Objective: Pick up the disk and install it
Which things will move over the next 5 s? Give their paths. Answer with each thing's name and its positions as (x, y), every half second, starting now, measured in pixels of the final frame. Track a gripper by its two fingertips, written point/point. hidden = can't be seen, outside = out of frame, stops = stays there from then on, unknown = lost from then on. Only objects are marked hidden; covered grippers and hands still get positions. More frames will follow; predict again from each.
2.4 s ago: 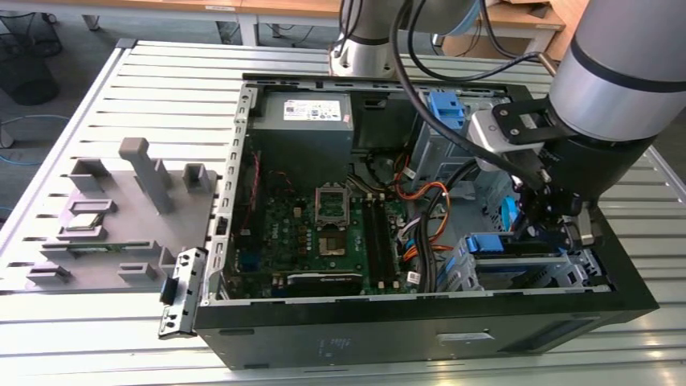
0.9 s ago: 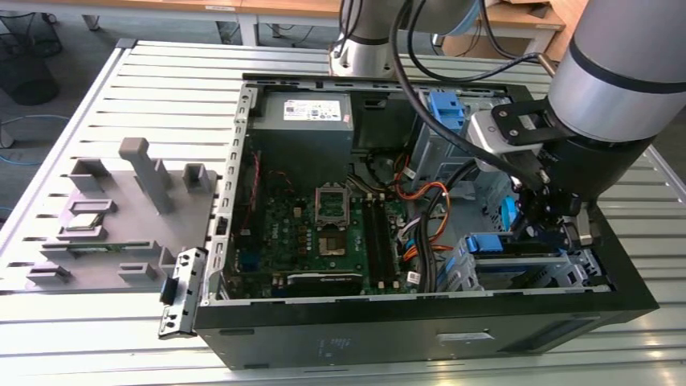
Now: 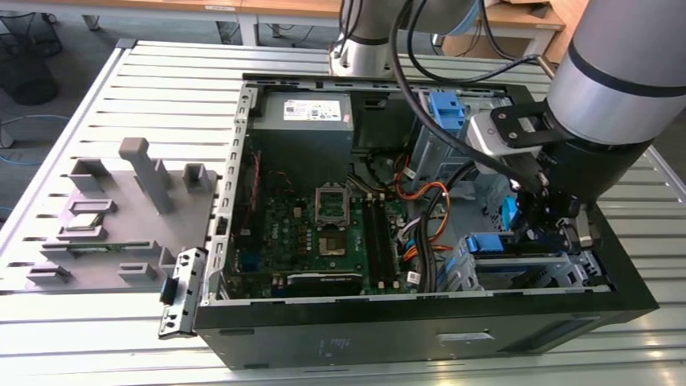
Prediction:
gripper: (524, 228)/(529, 238) (526, 225)/(531, 236) (530, 220)/(535, 231) (535, 215)/(540, 225) (540, 209)/(545, 220) (541, 208)/(546, 219) (533, 209)/(538, 220) (521, 210)/(526, 221) stops

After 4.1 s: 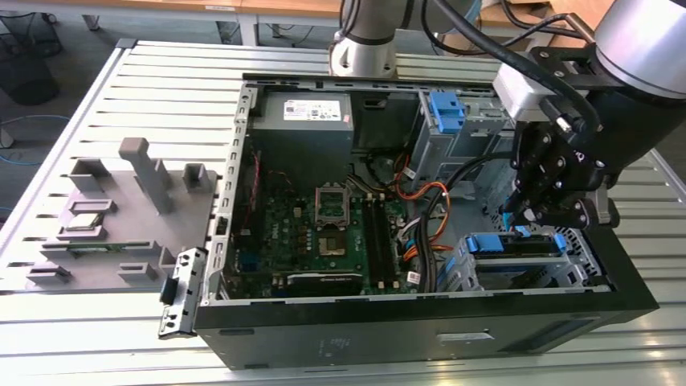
power cable with black connector: (508, 210) (514, 210) (520, 210) (526, 209) (532, 209) stops
gripper: (515, 210)/(520, 221) (516, 211)/(521, 222) (519, 211)/(524, 222) (529, 210)/(534, 221) (540, 210)/(544, 221) (544, 210)/(549, 221) stops

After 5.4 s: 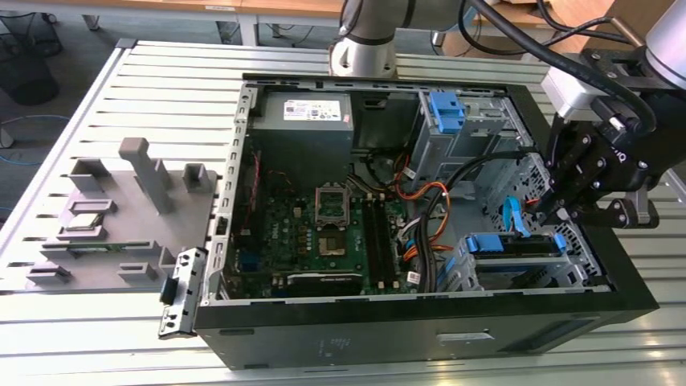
gripper: (547, 209)/(552, 220) (545, 206)/(550, 217) (543, 201)/(548, 212) (541, 198)/(547, 209) (539, 193)/(547, 209) (539, 192)/(546, 208) (539, 193)/(547, 209) (543, 190)/(551, 206) stops

